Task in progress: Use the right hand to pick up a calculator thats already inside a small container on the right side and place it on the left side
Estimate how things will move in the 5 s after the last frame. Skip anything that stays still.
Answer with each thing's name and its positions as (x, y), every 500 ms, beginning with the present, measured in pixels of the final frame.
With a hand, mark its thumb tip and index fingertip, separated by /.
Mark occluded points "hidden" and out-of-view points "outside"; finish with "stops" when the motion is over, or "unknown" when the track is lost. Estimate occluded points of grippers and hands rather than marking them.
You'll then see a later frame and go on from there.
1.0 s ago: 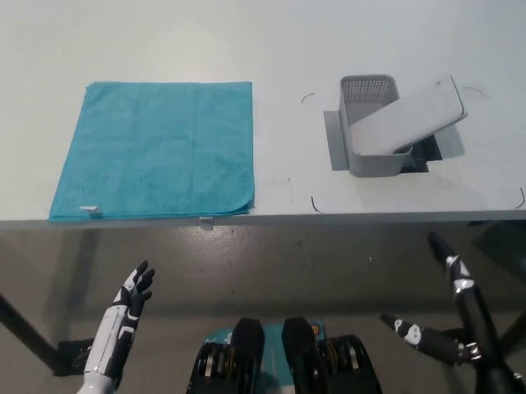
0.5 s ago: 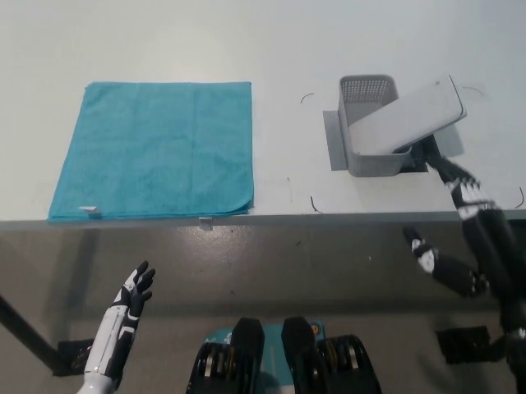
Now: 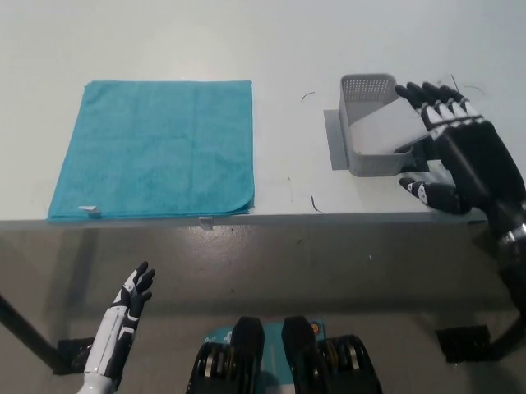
white calculator: (408, 119) (408, 119) (408, 119) (408, 119) (408, 119) (407, 119) (405, 120) (406, 115) (410, 67) (374, 24) (265, 32)
right hand: (400, 181)/(396, 88) (426, 167)/(396, 82) (451, 159)/(423, 78) (450, 156)/(420, 79) (432, 142)/(399, 77) (434, 132)/(410, 79) (443, 123)/(426, 85) (444, 121)/(425, 81) (446, 82)/(431, 39) (411, 42)/(402, 0) (310, 44)/(288, 0)

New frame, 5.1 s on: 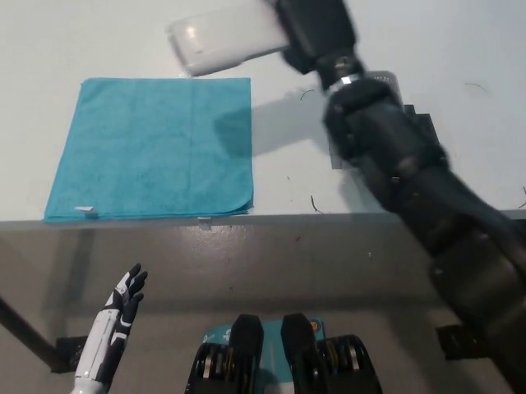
white calculator: (243, 34) (166, 69) (191, 94) (189, 147) (202, 151) (205, 134) (191, 148) stops
left hand: (142, 294)/(140, 264) (145, 294)/(143, 264) (150, 300)/(153, 261) (162, 299)/(167, 258) (165, 299)/(169, 259) (167, 299)/(171, 258) (169, 297)/(173, 255) (169, 297)/(173, 256) (169, 300)/(173, 261) (171, 293)/(174, 257) (173, 279)/(177, 244)
right hand: (289, 44)/(265, 0) (217, 74)/(188, 23) (235, 100)/(214, 56) (232, 151)/(212, 109) (235, 167)/(229, 126) (227, 150)/(241, 96) (211, 137)/(234, 66) (218, 132)/(245, 56) (247, 131)/(283, 51) (306, 161)/(355, 79) (362, 203)/(426, 116)

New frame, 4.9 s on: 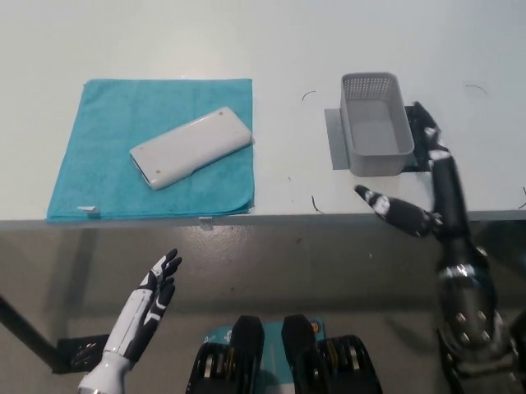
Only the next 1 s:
left hand: (173, 284)/(176, 250) (177, 257)/(179, 222) (170, 250)/(175, 209)
right hand: (356, 188)/(416, 103) (389, 262)/(464, 167) (362, 284)/(412, 203)

